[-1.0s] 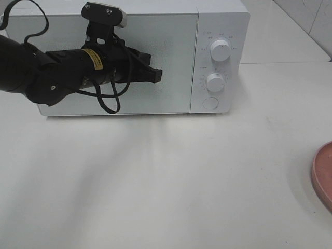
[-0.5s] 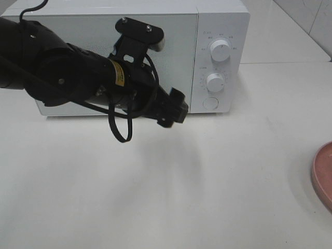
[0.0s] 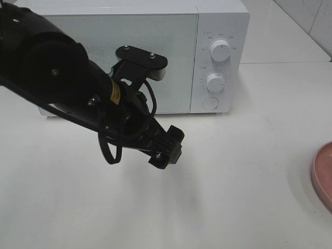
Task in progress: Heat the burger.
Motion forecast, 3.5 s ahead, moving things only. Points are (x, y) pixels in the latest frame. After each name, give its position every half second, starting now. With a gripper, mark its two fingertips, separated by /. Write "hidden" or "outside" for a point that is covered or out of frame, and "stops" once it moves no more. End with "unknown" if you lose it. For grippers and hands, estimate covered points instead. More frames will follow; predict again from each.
black robot gripper: (176, 159)/(181, 137) (102, 161)/(109, 127) outside outside outside outside outside outside

